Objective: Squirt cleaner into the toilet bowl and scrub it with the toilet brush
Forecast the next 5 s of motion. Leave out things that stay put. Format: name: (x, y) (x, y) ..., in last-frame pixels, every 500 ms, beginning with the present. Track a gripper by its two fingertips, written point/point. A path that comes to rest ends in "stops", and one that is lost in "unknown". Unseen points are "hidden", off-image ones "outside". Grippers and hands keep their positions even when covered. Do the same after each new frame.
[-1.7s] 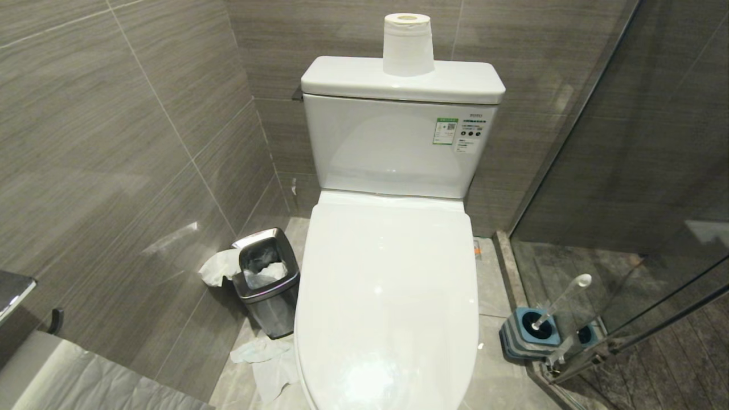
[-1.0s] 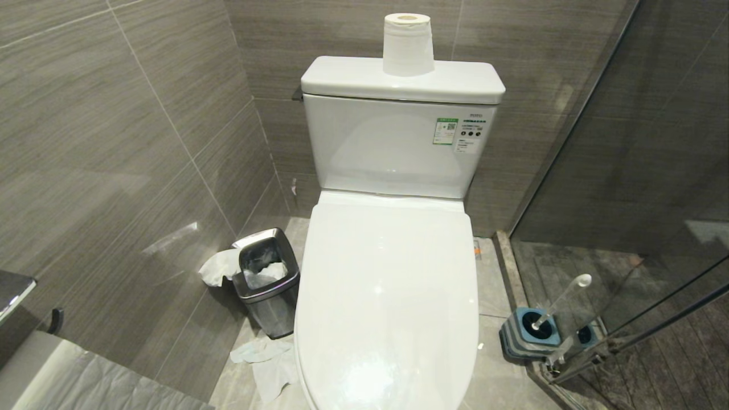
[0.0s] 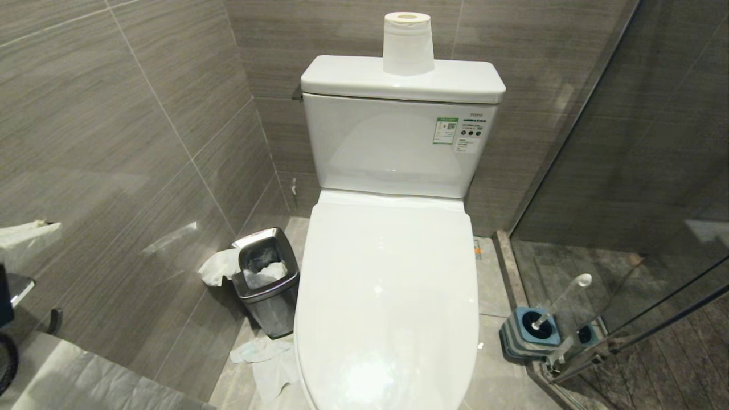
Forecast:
black gripper with white fingers: (59, 227)/(44, 222) (128, 214)/(116, 209) (196, 206)/(187, 203) (207, 234)/(199, 231) (227, 251)/(220, 245) (251, 263)/(245, 256) (269, 272)/(262, 270) (279, 283)/(272, 283) (278, 294)/(272, 295) (284, 299)/(275, 306) (289, 299)/(279, 313)

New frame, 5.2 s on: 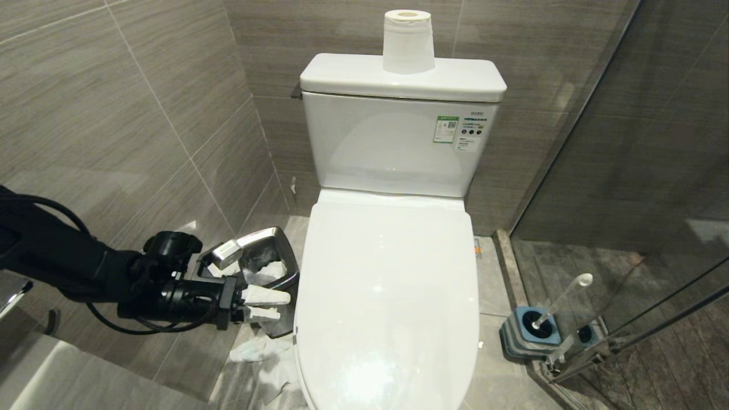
black gripper with white fingers: (289, 298)/(279, 315) (281, 303)/(273, 320) (282, 319)/(273, 335) (294, 338)/(284, 351) (303, 347)/(292, 360) (312, 352)/(300, 364) (320, 353)/(307, 366) (323, 351)/(310, 365) (325, 342)/(313, 357) (321, 335)/(309, 350) (314, 324)/(304, 342)

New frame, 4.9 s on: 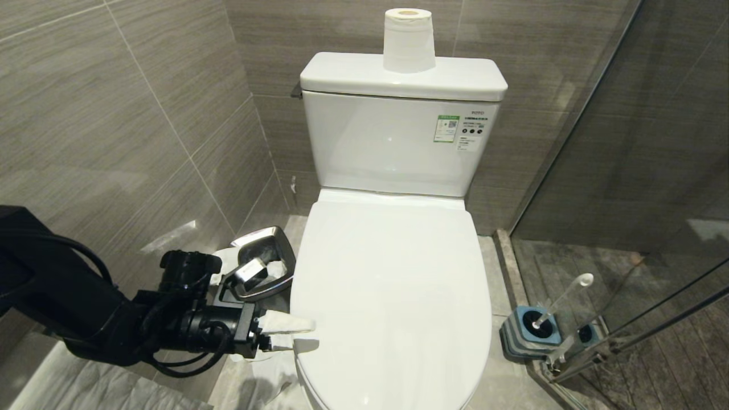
white toilet lid: (391, 305) (393, 304) (393, 299) (394, 280) (398, 245) (400, 214) (401, 185) (402, 157) (402, 131) (403, 115) (402, 106)
white toilet seat: (391, 311) (393, 310) (393, 305) (394, 289) (398, 255) (400, 223) (401, 194) (402, 165) (402, 139) (403, 122) (402, 111)
black gripper with white fingers: (314, 325)/(304, 343) (314, 320)/(304, 339) (320, 309)/(309, 328) (319, 278)/(308, 302) (314, 231)/(306, 266) (321, 185)/(313, 231) (333, 141)/(322, 198) (343, 98)/(332, 164) (351, 69)/(338, 129) (361, 64)/(344, 106) (369, 65)/(347, 86)

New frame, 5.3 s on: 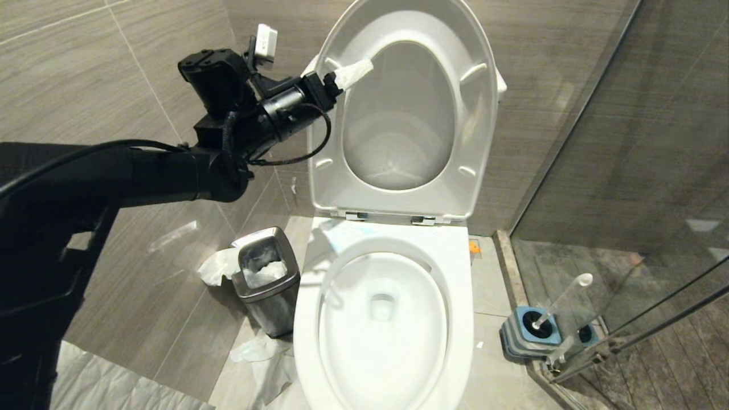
black gripper with white fingers: (371, 64)/(345, 75) (381, 93)/(347, 98) (381, 107)/(345, 110) (382, 116)/(344, 117) (385, 122)/(348, 123) (380, 108)/(344, 112) (363, 60)/(328, 67) (349, 24)/(313, 30) outside outside outside

